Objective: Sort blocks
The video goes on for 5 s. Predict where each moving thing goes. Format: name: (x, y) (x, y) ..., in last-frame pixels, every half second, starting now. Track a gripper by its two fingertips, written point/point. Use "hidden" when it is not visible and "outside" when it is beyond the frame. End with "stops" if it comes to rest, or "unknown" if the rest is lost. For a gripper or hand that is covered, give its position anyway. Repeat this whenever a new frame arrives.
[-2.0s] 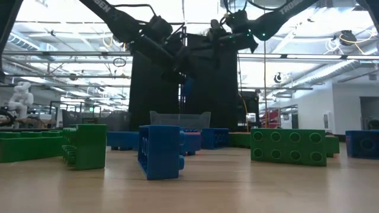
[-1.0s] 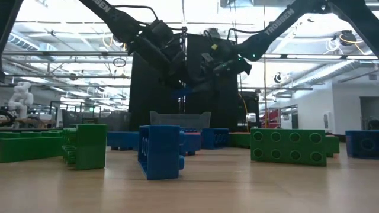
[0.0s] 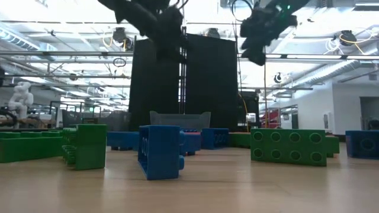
robot's left gripper: (189, 57)/(194, 44) (177, 83)/(181, 80) (168, 106)/(183, 106) (164, 125)/(178, 127) (170, 124)/(176, 124) (193, 87)/(196, 86) (195, 89)/(200, 87) (191, 110)/(201, 110) (186, 131)/(197, 134) (190, 125)/(196, 125) (182, 75)/(188, 75)
robot's right gripper: (240, 50)/(240, 57) (271, 15)/(269, 27) (274, 13)/(271, 24) (274, 13)/(271, 24) stops

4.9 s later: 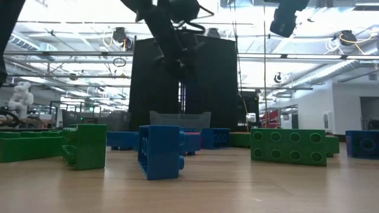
robot's left gripper: (188, 79)/(194, 78) (171, 100)/(177, 100) (166, 104)/(181, 104) (221, 76)/(229, 69) (207, 65)/(214, 59) (164, 49)/(171, 43) (141, 40)/(147, 34) (132, 39)/(137, 33) (127, 40)/(133, 34) (127, 40)/(133, 34) (124, 41)/(129, 35)
robot's right gripper: (277, 14)/(273, 24) (277, 14)/(273, 24) (277, 14)/(273, 24) (285, 12)/(281, 23) (295, 81)/(296, 83) (283, 118)/(283, 118) (273, 138)/(273, 138) (213, 121)/(213, 121) (263, 122)/(263, 122) (231, 136)/(231, 136) (196, 88)/(196, 88)

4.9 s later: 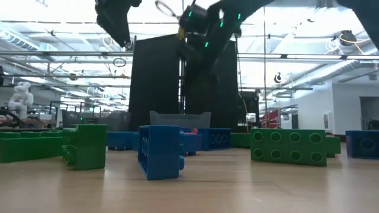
small green brick: hidden hidden hidden hidden hidden hidden hidden hidden (142, 78) (117, 88) hidden
long blue brick: (122, 140) (120, 140) (108, 141) (85, 141) stops
robot's left gripper: (125, 41)/(130, 35) (124, 40)/(129, 35) (118, 41)/(122, 36) (114, 36)/(118, 30) (140, 65)/(149, 56) (144, 107)/(151, 108) (142, 131)/(147, 136) (154, 118)/(158, 118) (147, 69)/(153, 69) (116, 84)/(123, 85) (106, 92)/(113, 93)
robot's right gripper: (183, 94)/(183, 94) (218, 122)/(218, 122) (180, 140)/(180, 140) (190, 74)/(190, 74) outside outside outside outside outside outside outside

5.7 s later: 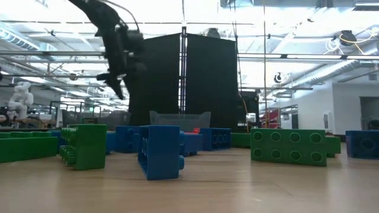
red brick: hidden hidden hidden hidden hidden (136, 109) (35, 38) hidden hidden hidden hidden
robot's left gripper: (122, 94)/(133, 92) (148, 84)/(155, 83) (135, 112)/(142, 111) (141, 113)/(146, 113) (136, 133)/(140, 135) (138, 116)/(142, 116) (41, 31)/(39, 22) outside outside outside (91, 54)/(76, 55)

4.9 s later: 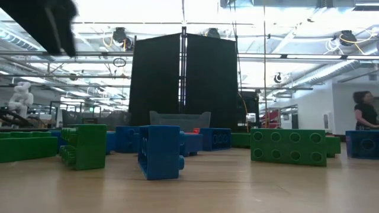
small green brick: hidden hidden hidden hidden (95, 120) (106, 92) (106, 75) (97, 99) hidden hidden hidden
robot's left gripper: (77, 46)/(64, 42) (106, 82)/(81, 81) (88, 114)/(56, 111) (81, 134)/(59, 135) (85, 128)/(79, 129) (129, 80)/(132, 81) (101, 70)/(108, 71) (93, 97)/(100, 99) (95, 103)/(110, 106) (134, 75)/(146, 69) (183, 72)/(192, 61)

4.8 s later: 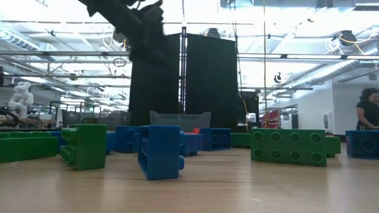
red brick: (202, 137) (202, 137) (206, 138) (212, 139) (217, 140) (218, 135) (195, 99) (159, 55) hidden hidden hidden
long green brick: (245, 140) (245, 140) (247, 140) (250, 140) stops
robot's left gripper: (167, 61)/(175, 50) (196, 89)/(202, 82) (201, 105)/(205, 105) (212, 119)/(214, 120) (208, 131)/(208, 135) (211, 130)/(210, 130) (206, 88)/(208, 86) (84, 26)/(83, 17) outside outside outside

